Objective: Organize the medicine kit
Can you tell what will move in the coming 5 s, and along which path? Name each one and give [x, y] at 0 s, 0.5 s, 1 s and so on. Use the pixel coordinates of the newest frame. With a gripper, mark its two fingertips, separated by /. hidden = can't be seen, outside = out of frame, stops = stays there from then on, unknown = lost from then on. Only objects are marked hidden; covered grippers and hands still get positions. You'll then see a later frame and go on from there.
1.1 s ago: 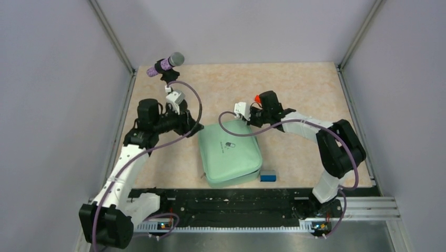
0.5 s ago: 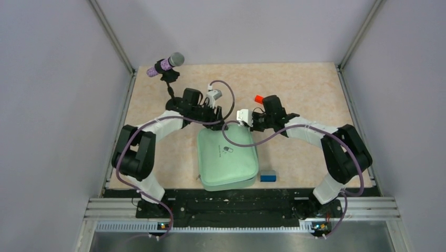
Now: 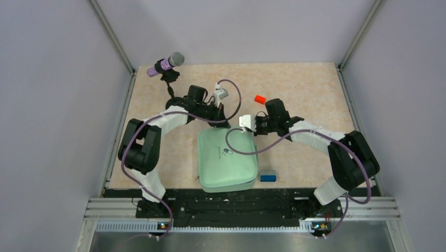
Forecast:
mint green medicine case: [228, 159] [225, 161] [222, 155] [221, 157] [219, 159] [219, 159] [219, 159] [219, 159] [220, 159] [222, 160] [221, 156]
robot's left gripper: [229, 126]/[229, 126] [222, 128]/[222, 128] [209, 124]/[210, 124] [220, 123]/[223, 125] [232, 121]/[236, 125] [223, 120]/[227, 124] [222, 126]/[226, 129] [222, 125]/[226, 130] [229, 127]/[232, 131] [232, 130]/[232, 130] [214, 124]/[215, 124]
robot's right gripper: [250, 127]/[250, 127] [254, 133]/[254, 133] [262, 147]/[262, 146] [252, 154]/[252, 148] [255, 154]/[255, 144] [250, 145]/[250, 134] [243, 142]/[243, 135] [243, 141]/[243, 140] [246, 138]/[246, 137] [247, 137]/[247, 136] [254, 143]/[254, 143]

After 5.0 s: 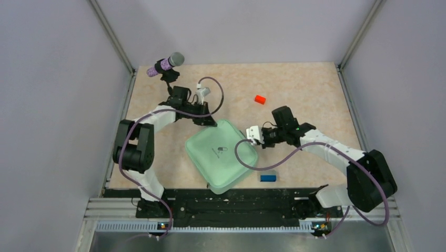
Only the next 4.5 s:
mint green medicine case: [222, 156] [215, 158] [214, 158] [214, 157] [214, 157] [214, 158] [212, 151] [208, 155] [203, 152] [203, 152]
robot's left gripper: [216, 124]/[216, 124] [197, 131]/[197, 131] [185, 120]/[193, 119] [223, 119]/[227, 125] [239, 134]/[240, 136] [237, 133]/[237, 133] [211, 118]/[211, 118] [202, 122]/[202, 122] [195, 117]/[202, 118] [176, 97]/[194, 109]
robot's right gripper: [253, 143]/[253, 142] [257, 149]/[257, 148] [254, 148]/[254, 147] [254, 143]/[254, 143] [254, 143]/[254, 143] [254, 142]/[254, 142] [252, 148]/[252, 148] [247, 157]/[247, 157] [244, 166]/[244, 156] [273, 114]/[292, 104]

